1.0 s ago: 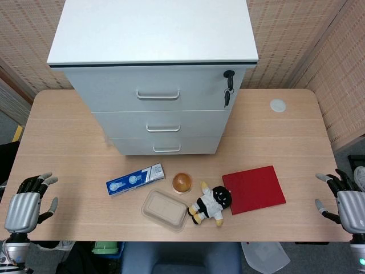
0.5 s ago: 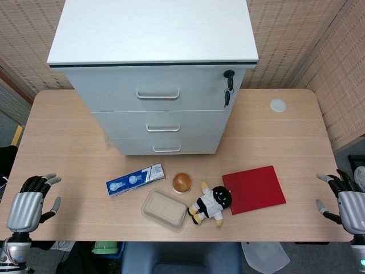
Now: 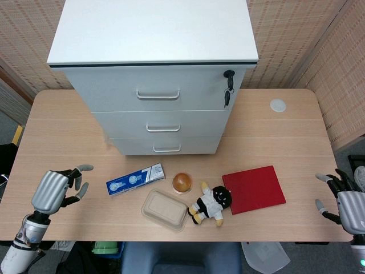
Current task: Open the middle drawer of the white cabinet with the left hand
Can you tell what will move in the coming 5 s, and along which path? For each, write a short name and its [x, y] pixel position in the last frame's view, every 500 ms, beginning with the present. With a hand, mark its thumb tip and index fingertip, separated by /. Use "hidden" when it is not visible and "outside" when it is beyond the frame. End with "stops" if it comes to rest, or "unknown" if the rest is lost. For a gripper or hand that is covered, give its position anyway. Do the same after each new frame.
white middle drawer: [162, 124] [162, 124] [162, 124] [162, 124] [162, 124] [162, 126] [162, 129] [162, 131] [162, 134] [162, 136] [162, 138]
left robot hand: [87, 183]/[92, 167] [117, 163]/[131, 151] [142, 150]/[156, 138] [156, 140]/[169, 128] [153, 135]/[165, 126] [152, 139]/[162, 132] [150, 144]/[160, 137] [147, 148]/[157, 141] [146, 154]/[157, 147] [147, 160]/[157, 153] [144, 163]/[155, 156]
right robot hand: [317, 200]/[316, 175] [318, 200]/[317, 175] [319, 202]/[318, 177] [323, 203]/[322, 179] [324, 203]/[323, 179] [323, 203]/[322, 179] [321, 203]/[320, 179] stops

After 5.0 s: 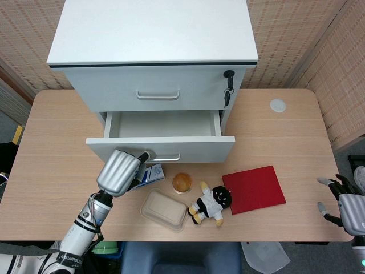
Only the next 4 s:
white middle drawer: [162, 138] [162, 140] [162, 142] [160, 144] stops
left robot hand: [144, 163]/[155, 156] [143, 167]/[153, 160] [140, 171]/[151, 165] [138, 175]/[149, 169] [136, 177]/[146, 172] [134, 175]/[144, 171] [123, 174]/[132, 172] [91, 175]/[96, 179] [60, 179]/[64, 184]

